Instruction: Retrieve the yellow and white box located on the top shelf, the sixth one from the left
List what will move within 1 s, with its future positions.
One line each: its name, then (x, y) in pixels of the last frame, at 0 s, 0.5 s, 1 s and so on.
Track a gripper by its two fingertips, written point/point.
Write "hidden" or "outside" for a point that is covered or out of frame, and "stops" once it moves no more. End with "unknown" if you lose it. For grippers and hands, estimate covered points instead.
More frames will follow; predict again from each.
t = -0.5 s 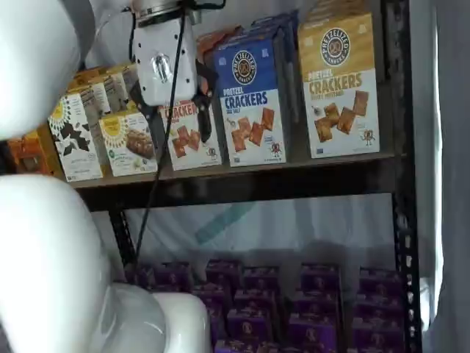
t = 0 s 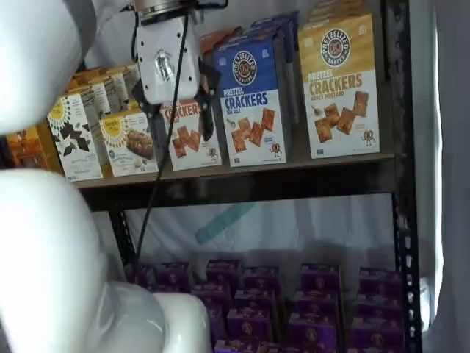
robot gripper: (159, 149)/(207, 141) (196, 129)/(242, 116) (236, 99)/(282, 83)

